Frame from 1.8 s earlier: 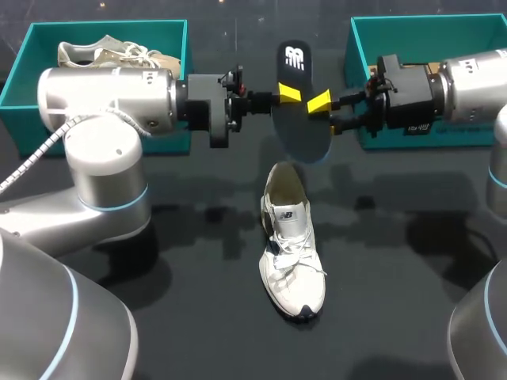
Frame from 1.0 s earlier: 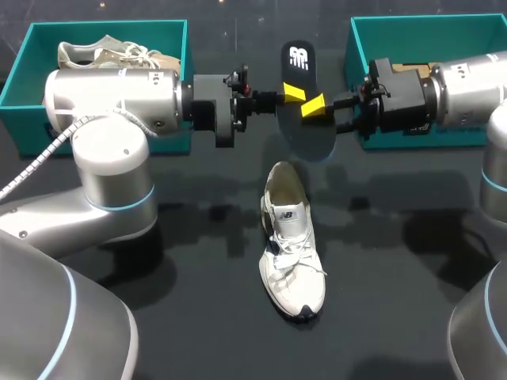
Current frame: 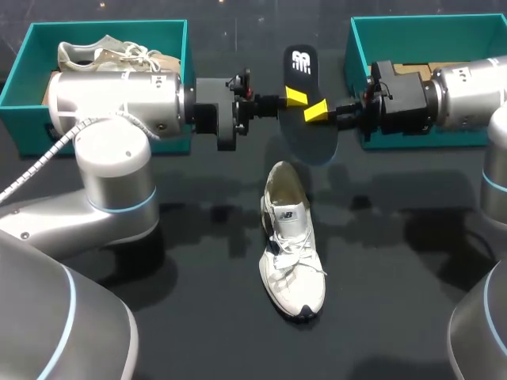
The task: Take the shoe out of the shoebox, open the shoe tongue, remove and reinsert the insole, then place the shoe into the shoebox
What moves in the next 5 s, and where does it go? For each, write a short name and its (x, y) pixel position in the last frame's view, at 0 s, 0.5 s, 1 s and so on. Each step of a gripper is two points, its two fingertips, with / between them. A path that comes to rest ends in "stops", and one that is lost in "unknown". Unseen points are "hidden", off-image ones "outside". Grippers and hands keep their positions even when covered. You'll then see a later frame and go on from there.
black insole with white logo: (307, 108) (311, 110) (315, 112) (318, 105) (320, 100) (320, 102) (318, 104) (315, 111) (309, 120) (299, 119) (295, 121)
robot's left gripper: (306, 103)/(306, 105) (301, 97)/(299, 112) (271, 104)/(259, 141) (262, 99)/(250, 139) (251, 94)/(236, 139) (255, 110)/(239, 154) (244, 130)/(234, 173) (248, 158)/(239, 196) (246, 164)/(240, 200) (253, 174)/(248, 209) (255, 177)/(249, 211)
robot's right gripper: (304, 118)/(305, 124) (306, 120)/(306, 122) (313, 122)/(314, 124) (314, 119)/(315, 120) (319, 113)/(319, 115) (320, 115)/(320, 116) (314, 120)/(314, 121) (312, 135)/(312, 136) (308, 138)/(308, 139) (296, 139)/(296, 140) (293, 139)/(293, 139)

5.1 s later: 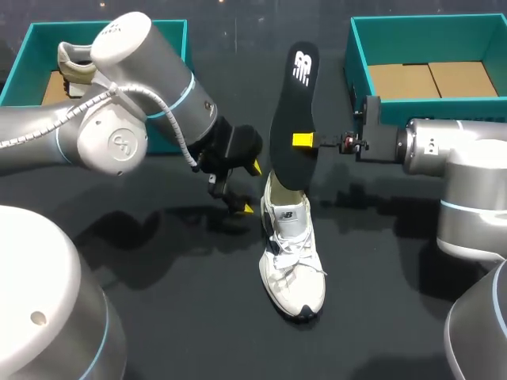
black insole with white logo: (295, 121) (292, 121) (288, 125) (290, 129) (292, 132) (291, 138) (288, 135) (286, 137) (286, 139) stops
robot's right gripper: (293, 140)/(293, 140) (289, 141)/(289, 141) (285, 145)/(285, 145) (287, 154)/(287, 153) (289, 156)/(289, 156) (289, 161)/(289, 161) (284, 160)/(284, 159) (284, 160)/(284, 160) (283, 163)/(283, 162) stops

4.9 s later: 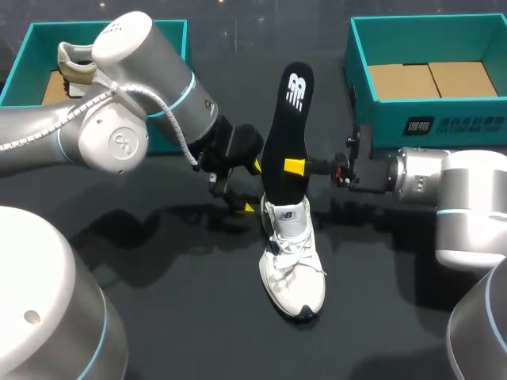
black insole with white logo: (287, 142) (288, 146) (290, 155) (288, 165) (286, 174) (283, 179) (282, 177) (283, 175) (285, 174) (285, 174) (285, 180)
robot's right gripper: (284, 165)/(284, 164) (285, 169)/(285, 168) (287, 176)/(287, 176) (285, 185)/(285, 185) (284, 198)/(284, 198) (283, 204)/(283, 203) (282, 200)/(282, 200) (281, 198)/(281, 196) (281, 192)/(280, 190) (278, 177)/(277, 175) (276, 171)/(276, 170)

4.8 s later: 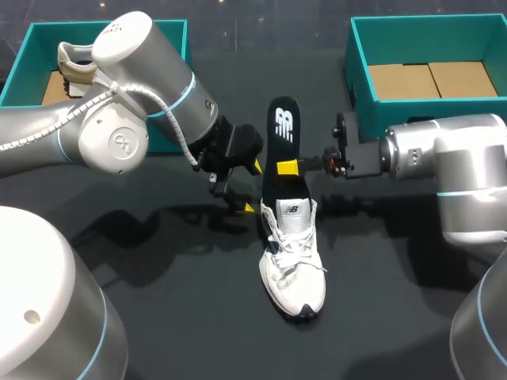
black insole with white logo: (285, 174) (286, 188) (287, 202) (288, 208) (289, 217) (290, 224) (290, 229) (290, 233) (291, 237) stops
robot's right gripper: (277, 169)/(277, 169) (279, 186)/(279, 185) (278, 202)/(277, 202) (277, 190)/(276, 188) (275, 174)/(275, 173) (277, 199)/(277, 199) (274, 194)/(274, 192) (278, 183)/(278, 183) (276, 200)/(276, 200) (275, 181)/(275, 180) (278, 197)/(278, 197)

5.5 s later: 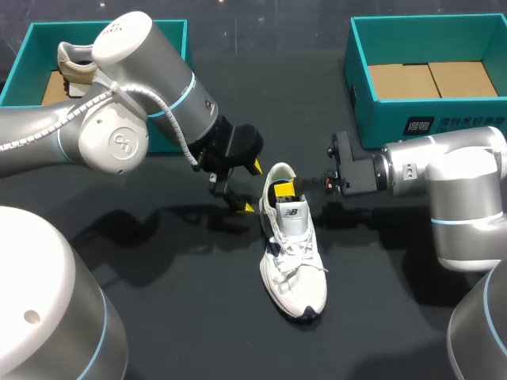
robot's left gripper: (256, 177)/(250, 211) (256, 177)/(250, 211) (263, 152)/(253, 190) (222, 131)/(207, 170) (181, 109)/(162, 147) (160, 94)/(138, 131) stops
robot's right gripper: (274, 192)/(275, 190) (277, 180)/(279, 178) (293, 174)/(296, 173) (328, 164)/(332, 165) (347, 154)/(353, 158) (351, 152)/(351, 153) (345, 153)/(346, 153) (303, 165)/(303, 165) (298, 168)/(298, 168) (299, 189)/(299, 189) (295, 188)/(295, 188)

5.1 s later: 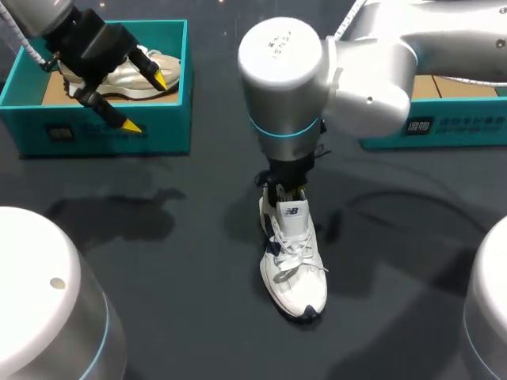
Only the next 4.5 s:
robot's right gripper: (293, 191)/(293, 191) (289, 195)/(289, 195) (288, 182)/(288, 182) (289, 196)/(289, 196) (286, 187)/(286, 187) (281, 197)/(281, 197) (280, 199)/(280, 199) (281, 195)/(281, 195) (284, 207)/(284, 207) (285, 207)/(285, 207)

